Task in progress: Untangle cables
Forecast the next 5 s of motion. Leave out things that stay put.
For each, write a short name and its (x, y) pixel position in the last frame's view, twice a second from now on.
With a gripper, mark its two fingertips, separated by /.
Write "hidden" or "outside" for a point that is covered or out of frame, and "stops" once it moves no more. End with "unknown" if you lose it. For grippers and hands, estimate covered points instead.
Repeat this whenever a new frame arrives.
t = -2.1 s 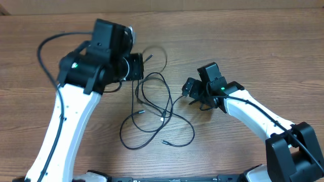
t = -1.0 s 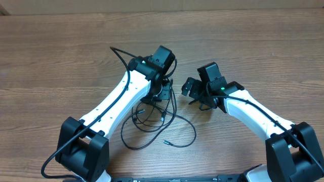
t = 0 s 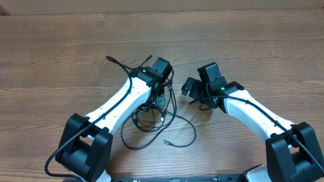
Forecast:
short black USB cable: (151, 109) (148, 105) (142, 102) (142, 102) (142, 102) (142, 102) (139, 103) (138, 103) (138, 103) (134, 104) (128, 105)
robot's left gripper: (149, 105)/(152, 105) (131, 107)/(137, 105) (114, 107)/(138, 99) (147, 95)/(147, 95) (154, 111)/(166, 113) (159, 121)/(169, 125) (163, 116)/(172, 119) (163, 113)/(174, 117) (169, 115)/(169, 115) (171, 84)/(171, 84) (131, 70)/(131, 70)

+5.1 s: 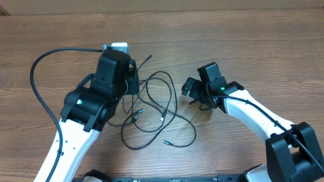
short black USB cable: (127, 105) (126, 107) (126, 107) (126, 107) (126, 107) (126, 105) (121, 111) (120, 117) stops
robot's left gripper: (126, 75)/(126, 75) (109, 98)/(110, 98) (110, 114)/(124, 114) (117, 118)/(135, 118) (128, 106)/(133, 106) (114, 123)/(116, 123) (81, 131)/(85, 128) (95, 124)/(115, 109) (108, 132)/(124, 114) (108, 127)/(123, 108) (108, 127)/(123, 108)

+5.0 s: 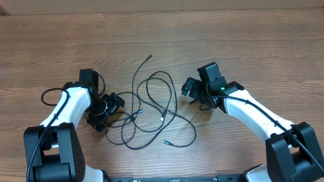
robot's left gripper: (108, 127)/(123, 108) (108, 127)/(123, 108) (108, 127)/(123, 108) (108, 127)/(123, 108) (105, 126)/(120, 108) (102, 126)/(120, 109) (116, 116)/(124, 106) (120, 122)/(129, 110) (118, 130)/(128, 111) (119, 126)/(122, 119) (118, 125)/(123, 116)

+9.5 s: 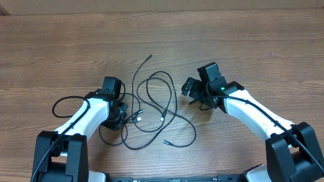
short black USB cable: (119, 119) (119, 116) (119, 112) (118, 109) (118, 107) (118, 103) (89, 45) (79, 66) (76, 75) stops
robot's left gripper: (121, 121)/(121, 121) (121, 120)/(121, 120) (120, 117)/(120, 117) (118, 109)/(118, 109) (117, 108)/(117, 107) (116, 102)/(116, 102) (84, 49)/(84, 49) (72, 70)/(72, 70) (65, 81)/(79, 65) (80, 76)/(93, 60) (128, 107)/(146, 102)

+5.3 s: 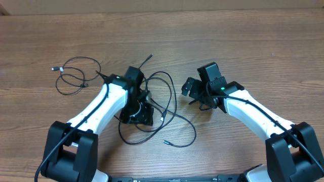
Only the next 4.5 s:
black cable with white tag: (150, 99) (150, 99) (150, 99) (150, 99) (150, 99) (149, 96) (147, 85) (146, 82) stops
long black cable with silver plugs: (157, 112) (157, 112) (157, 112) (157, 112) (157, 112) (157, 108) (155, 93) (154, 89) stops
robot's left gripper: (138, 124)/(152, 125) (148, 133)/(160, 138) (151, 130)/(163, 138) (150, 135)/(163, 147) (155, 131)/(166, 143) (157, 130)/(158, 131) (158, 96)/(160, 97) (140, 85)/(155, 96) (143, 82)/(162, 91) (140, 84)/(160, 90)
robot's right gripper: (184, 89)/(204, 97) (184, 89)/(204, 97) (184, 89)/(204, 97) (184, 89)/(204, 97) (184, 89)/(204, 97) (184, 89)/(204, 97) (184, 89)/(204, 97) (184, 89)/(204, 97) (185, 85)/(205, 94) (219, 76)/(238, 90)

